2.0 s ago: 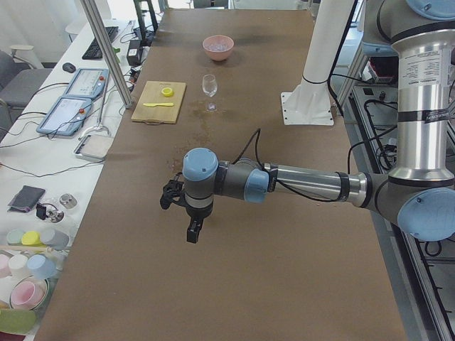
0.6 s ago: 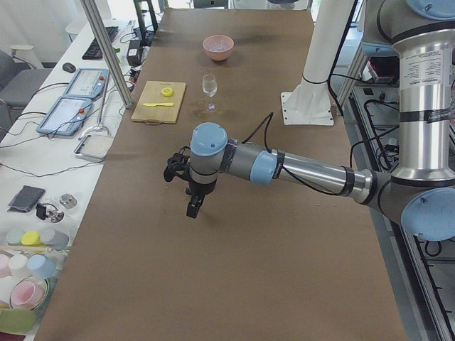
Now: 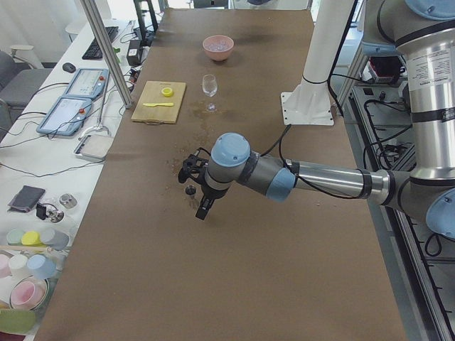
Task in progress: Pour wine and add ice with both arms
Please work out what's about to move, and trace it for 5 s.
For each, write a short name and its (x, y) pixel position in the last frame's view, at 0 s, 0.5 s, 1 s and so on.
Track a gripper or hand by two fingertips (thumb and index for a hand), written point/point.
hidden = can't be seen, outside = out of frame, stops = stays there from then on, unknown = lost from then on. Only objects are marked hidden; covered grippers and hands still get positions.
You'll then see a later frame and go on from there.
robot's left gripper: (201, 215)/(212, 193) (203, 225)/(213, 201) (208, 226)/(216, 203) (195, 222)/(201, 198) (191, 213)/(197, 191) (196, 206)/(203, 186) (197, 211)/(204, 192) (192, 216)/(198, 197) (190, 211)/(197, 193) (187, 206)/(194, 190) (186, 206)/(192, 192)

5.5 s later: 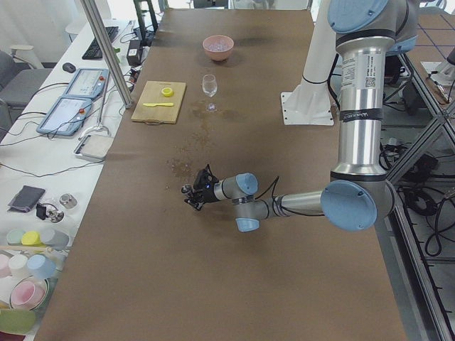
steel jigger: (188, 196) (194, 161) (199, 126) (205, 94) (211, 86) (212, 82) (209, 81) (207, 82) stops
robot's left gripper: (186, 201)/(188, 197) (183, 177)/(185, 173) (185, 122)/(187, 119) (201, 97)/(203, 95) (207, 89)/(210, 89) (207, 88)/(209, 88) (203, 86)/(206, 86) (199, 88)/(202, 89) (198, 90)/(201, 92) (199, 88)/(202, 90) (199, 84)/(202, 86)

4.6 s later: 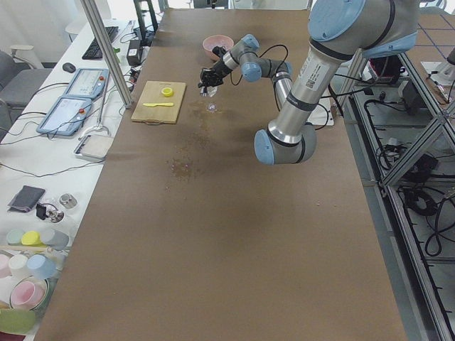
steel jigger: (204, 84) (203, 82) (203, 81) (201, 86) (198, 93) (195, 104) (187, 140) (180, 177) (179, 188) (180, 193) (181, 196)
robot's left gripper: (199, 88)/(202, 89) (199, 82)/(202, 84) (199, 82)/(202, 85) (199, 79)/(202, 82) (195, 82)/(198, 84) (188, 108)/(191, 108) (178, 151)/(181, 149) (175, 187)/(178, 184) (177, 193)/(179, 189) (177, 197)/(180, 192) (177, 201)/(187, 185)

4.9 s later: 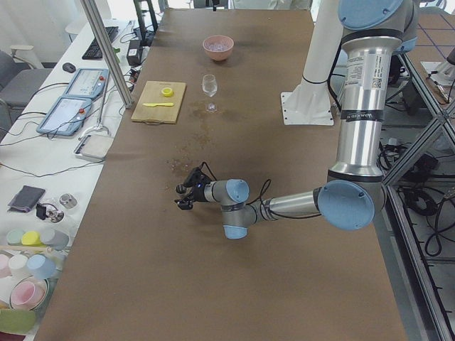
robot's left gripper: (176, 200)/(185, 186) (177, 196)/(188, 179) (177, 190)/(187, 170) (186, 200)/(192, 177) (188, 228)/(197, 204) (197, 245)/(205, 221) stops
robot's right gripper: (215, 15)/(209, 10) (216, 16)/(209, 12) (215, 17)/(209, 13) (215, 17)/(208, 13) (213, 23)/(207, 18) (220, 34)/(215, 30) (223, 48)/(220, 42) (224, 52)/(222, 48) (222, 53)/(222, 52) (221, 49)/(220, 48) (218, 42)/(218, 41)

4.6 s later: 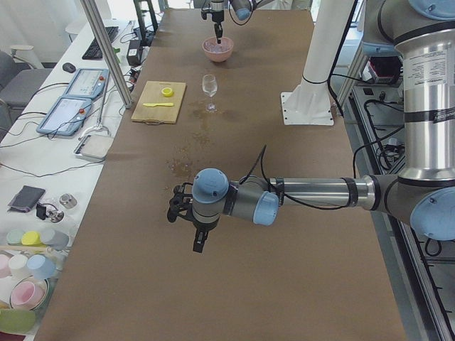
clear ice cube: (219, 43) (217, 46) (214, 53) (211, 68) (210, 72) (209, 75) (208, 77) hidden hidden hidden hidden
robot's left gripper: (199, 247)/(207, 222) (200, 247)/(207, 222) (200, 247)/(207, 222) (200, 247)/(207, 222) (199, 246)/(206, 221) (199, 246)/(206, 221) (199, 247)/(206, 222) (198, 246)/(206, 221) (194, 242)/(203, 218) (188, 235)/(199, 212) (194, 243)/(204, 219)
robot's right gripper: (220, 47)/(219, 46) (217, 41)/(216, 40) (213, 56)/(213, 55) (208, 74)/(209, 73) (207, 77)/(208, 76) (208, 77)/(208, 76) (207, 77)/(208, 74) (207, 69)/(209, 63) (209, 43)/(209, 38) (214, 23)/(211, 18) (215, 12)/(213, 7)

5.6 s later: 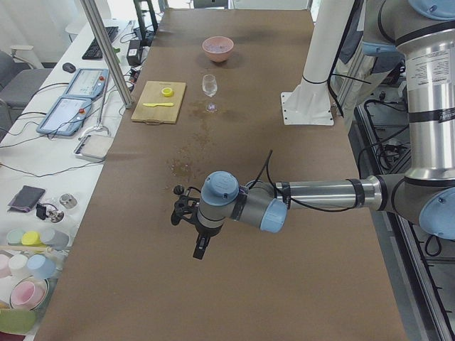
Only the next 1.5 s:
hand on the left: outside outside (352, 81)/(349, 84) (370, 93)/(367, 96)
hand on the right: outside (396, 101)/(398, 105) (390, 127)/(394, 132) (405, 147)/(409, 151)

